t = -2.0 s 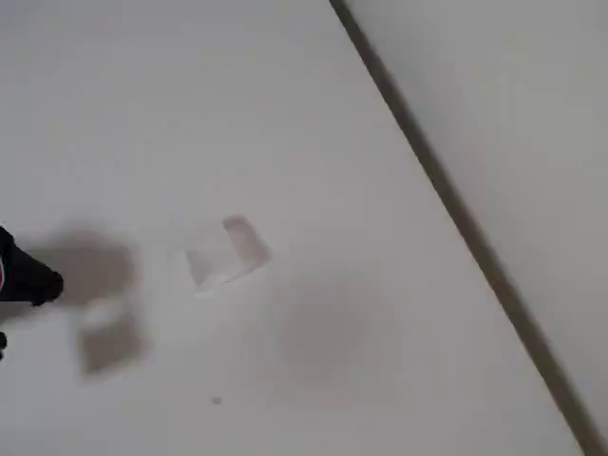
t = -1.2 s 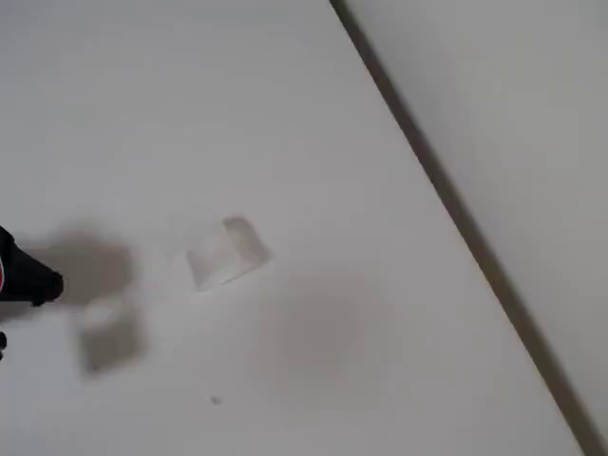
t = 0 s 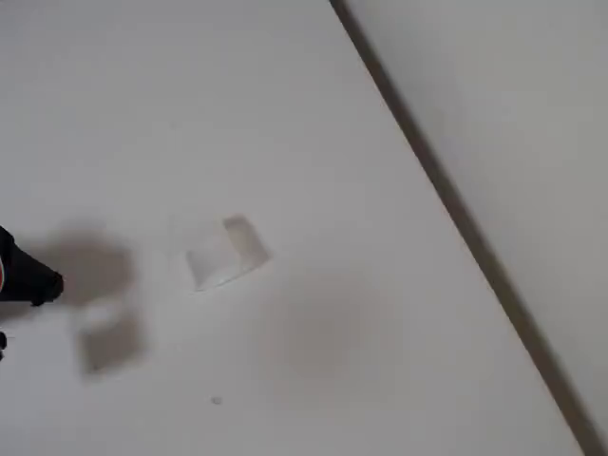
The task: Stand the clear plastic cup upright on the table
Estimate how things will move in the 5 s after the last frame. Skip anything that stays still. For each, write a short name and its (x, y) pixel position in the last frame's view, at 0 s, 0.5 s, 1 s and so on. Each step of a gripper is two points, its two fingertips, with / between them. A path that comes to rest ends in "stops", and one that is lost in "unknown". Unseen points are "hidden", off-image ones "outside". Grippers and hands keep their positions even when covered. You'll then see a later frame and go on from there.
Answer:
clear plastic cup: (202, 246) (202, 246) (202, 246) (201, 246) (200, 246) (198, 246) (159, 175) (128, 138) (121, 179) (138, 214) (189, 242)
black robot gripper: (62, 282)/(59, 289) (99, 228)/(62, 265) (136, 174)/(65, 242) (168, 171)/(88, 240) (195, 202)/(123, 253) (223, 232)/(158, 265) (183, 148)/(146, 211) (146, 100)/(136, 183) (137, 148)/(145, 219) (150, 189)/(171, 252) (197, 218)/(219, 282)

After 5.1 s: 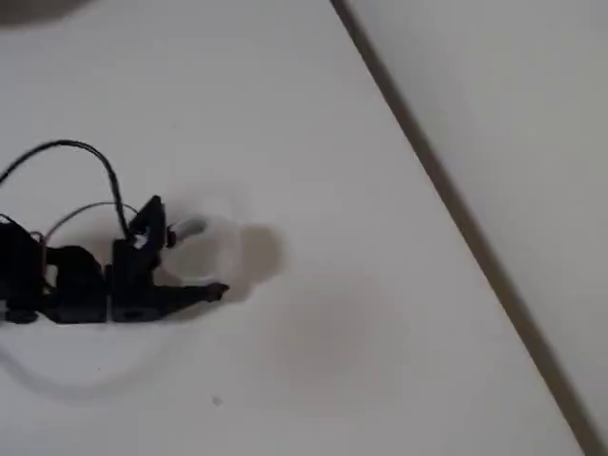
black robot gripper: (206, 224)/(229, 288) (185, 198)/(215, 285) (163, 172)/(200, 281) (128, 215)/(100, 278) (71, 267)/(61, 292) (49, 289)/(46, 298) stops

